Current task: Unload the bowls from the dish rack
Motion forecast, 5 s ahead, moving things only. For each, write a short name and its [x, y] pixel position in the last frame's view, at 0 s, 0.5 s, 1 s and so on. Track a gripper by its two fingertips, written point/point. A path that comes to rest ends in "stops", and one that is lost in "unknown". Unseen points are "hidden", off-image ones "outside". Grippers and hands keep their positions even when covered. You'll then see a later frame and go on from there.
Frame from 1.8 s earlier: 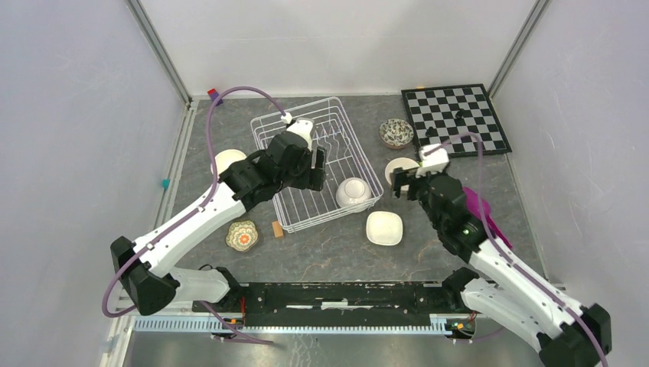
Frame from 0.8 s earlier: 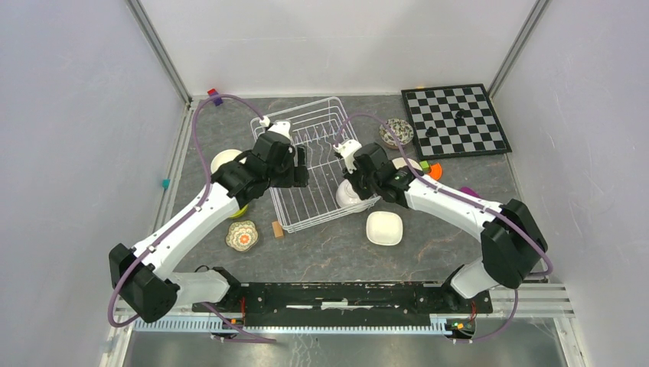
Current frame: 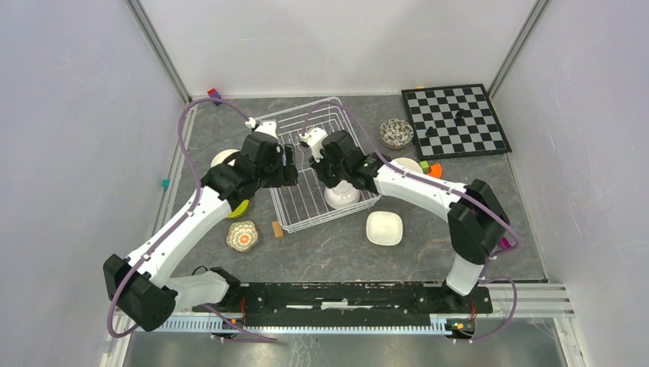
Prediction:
round white bowl: [342, 193] [342, 192] [342, 192] [342, 192] [340, 192] [338, 191] [336, 189] [335, 189] [334, 186] [336, 174] [384, 180]
robot's left gripper: [272, 175]/[297, 173] [298, 180]/[324, 178] [314, 187]/[336, 184] [318, 190]/[337, 187] [322, 189]/[333, 187] [322, 189]/[327, 188] [318, 191]/[322, 190] [317, 192]/[320, 192] [308, 196]/[313, 195] [295, 178]/[302, 177] [283, 184]/[302, 183]
robot's right gripper: [320, 176]/[323, 174] [355, 169]/[377, 157] [364, 168]/[391, 158] [362, 173]/[388, 163] [353, 186]/[377, 172] [346, 182]/[371, 169] [336, 184]/[356, 175] [331, 184]/[344, 180] [326, 189]/[326, 188] [324, 183]/[324, 183] [361, 157]/[361, 157]

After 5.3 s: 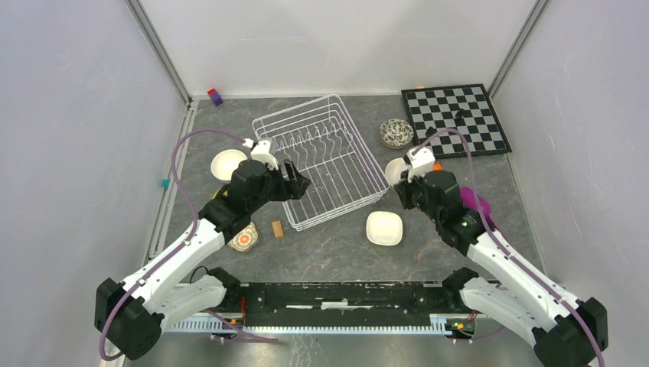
round white bowl: [418, 188] [437, 203] [435, 208] [430, 205] stops
robot's left gripper: [288, 181]/[309, 180] [301, 180]/[324, 182] [330, 178]/[351, 188] [350, 169]/[371, 182] [365, 163]/[386, 179] [371, 162]/[391, 180] [370, 161]/[390, 178] [366, 160]/[386, 179] [342, 147]/[368, 164] [289, 175]/[317, 182] [256, 185]/[285, 181]
robot's right gripper: [396, 185]/[396, 184] [421, 210]/[421, 210] [416, 214]/[416, 214] [409, 204]/[429, 201] [423, 186]/[444, 187] [424, 189]/[445, 190] [424, 189]/[444, 190] [421, 190]/[442, 190] [394, 178]/[411, 174] [380, 172]/[389, 169] [370, 138]/[372, 138]

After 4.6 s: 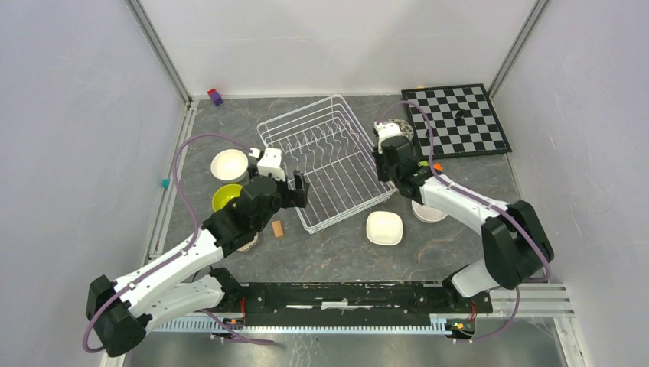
white wire dish rack: [327, 163] [327, 163] [327, 163] [326, 163] [326, 162] [322, 161] [318, 153] [317, 148] stops
robot's left gripper: [278, 179]/[307, 183] [255, 186]/[284, 182] [259, 188]/[288, 185] [248, 188]/[276, 182] [250, 186]/[278, 179] [250, 187]/[277, 180] [252, 188]/[279, 182] [250, 184]/[278, 180] [230, 177]/[257, 172] stops
robot's right gripper: [379, 166]/[383, 165] [365, 129]/[372, 127] [376, 144]/[386, 141] [364, 131]/[374, 128] [362, 143]/[373, 138] [371, 147]/[372, 147] [359, 133]/[370, 130] [381, 136]/[403, 130] [415, 182]/[442, 177] [434, 192]/[462, 190] [440, 179]/[469, 180]

